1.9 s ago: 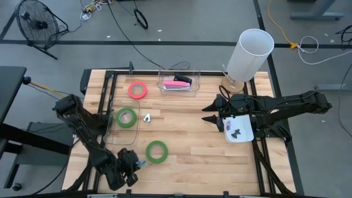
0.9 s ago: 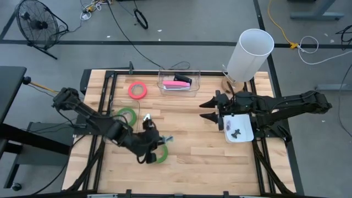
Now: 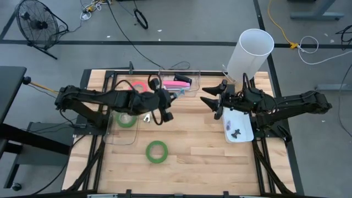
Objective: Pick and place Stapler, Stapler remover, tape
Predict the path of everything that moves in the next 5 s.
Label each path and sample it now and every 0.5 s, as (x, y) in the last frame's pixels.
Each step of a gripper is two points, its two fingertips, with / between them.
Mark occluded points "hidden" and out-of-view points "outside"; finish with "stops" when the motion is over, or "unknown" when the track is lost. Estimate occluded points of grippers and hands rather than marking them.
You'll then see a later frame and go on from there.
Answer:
light blue staple remover: (180, 93) (183, 90) (185, 91) (186, 91) (186, 91) (186, 91) (191, 93) (197, 95) (205, 99) (214, 105) (224, 111)
robot's left gripper: (176, 94)/(177, 96) (181, 90)/(182, 92) (183, 92)/(184, 94) (183, 92)/(184, 94) (183, 92)/(183, 94) (183, 92)/(184, 96) (181, 89)/(185, 100) (171, 94)/(173, 103) (165, 95)/(166, 101) stops
robot's right gripper: (200, 97)/(202, 89) (195, 96)/(197, 88) (186, 97)/(189, 90) (187, 95)/(188, 91) (188, 93)/(188, 92) (188, 92)/(188, 92) (188, 92)/(188, 92) (197, 93)/(197, 93) (208, 99)/(208, 99) (219, 105)/(219, 105) (228, 110)/(228, 110)

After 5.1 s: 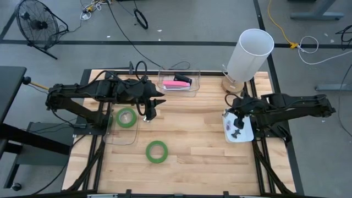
light blue staple remover: (226, 113) (234, 121) (238, 123) (237, 121) (236, 119) hidden (236, 119) stops
robot's left gripper: (164, 95)/(166, 100) (164, 95)/(166, 100) (164, 95)/(166, 100) (164, 95)/(166, 100) (164, 95)/(166, 100) (164, 95)/(166, 100) (164, 95)/(166, 100) (164, 99)/(166, 105) (167, 101)/(171, 110) (165, 101)/(171, 106) (166, 116)/(170, 122)
robot's right gripper: (228, 111)/(228, 111) (236, 119)/(236, 119) (241, 121)/(241, 121) (240, 123)/(241, 119) (231, 126)/(231, 122) (214, 117)/(213, 113) (213, 106)/(212, 101) (212, 104)/(213, 95) (210, 106)/(211, 98) stops

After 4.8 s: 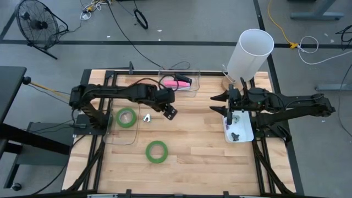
green tape roll: (157, 152) (157, 152) (157, 152) (157, 152) (157, 152) (157, 152) (157, 152) (156, 153) (155, 152) (147, 144) (141, 135)
robot's left gripper: (166, 108)/(171, 113) (166, 126)/(167, 134) (164, 139)/(163, 149) (166, 137)/(162, 148) (166, 140)/(161, 149) (165, 140)/(160, 150) (163, 143)/(160, 147) (162, 144)/(160, 147) (161, 142)/(160, 145) (150, 131)/(149, 134) (141, 119)/(141, 122)

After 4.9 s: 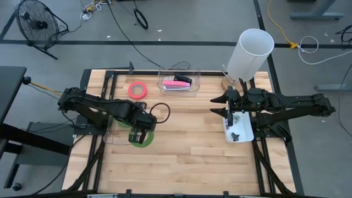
green tape roll: (141, 135) (141, 133) (140, 130) (139, 129) (138, 129) (138, 130) (139, 131) (144, 132) (139, 130) (127, 127) (123, 126)
robot's left gripper: (144, 123)/(143, 126) (138, 117)/(138, 120) (139, 117)/(139, 120) (139, 116)/(139, 119) (140, 115)/(141, 118) (137, 118)/(137, 121) (139, 118)/(139, 122) (145, 120)/(145, 123) (139, 119)/(140, 122) (126, 116)/(126, 119) (120, 115)/(121, 118)

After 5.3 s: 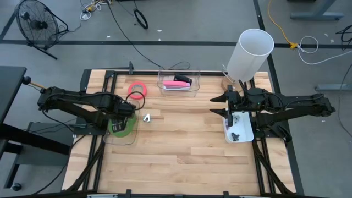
green tape roll: (120, 125) (123, 123) (126, 120) stops
robot's left gripper: (119, 115)/(120, 118) (119, 113)/(120, 120) (121, 113)/(122, 121) (132, 114)/(134, 122) (146, 112)/(149, 119) (153, 107)/(156, 113) (153, 93)/(158, 99) (153, 92)/(158, 97) (152, 88)/(157, 93) (151, 93)/(157, 96) (152, 103)/(157, 106)

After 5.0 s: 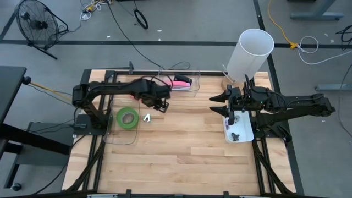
robot's left gripper: (152, 103)/(157, 106) (153, 109)/(158, 111) (160, 112)/(165, 113) (159, 112)/(164, 113) (155, 116)/(160, 118) (150, 117)/(155, 118) (148, 118)/(153, 120) (148, 119)/(152, 121) (150, 120)/(151, 120) (150, 119)/(151, 119) (153, 117)/(153, 117)
robot's right gripper: (209, 107)/(209, 99) (211, 115)/(209, 107) (211, 117)/(209, 109) stops

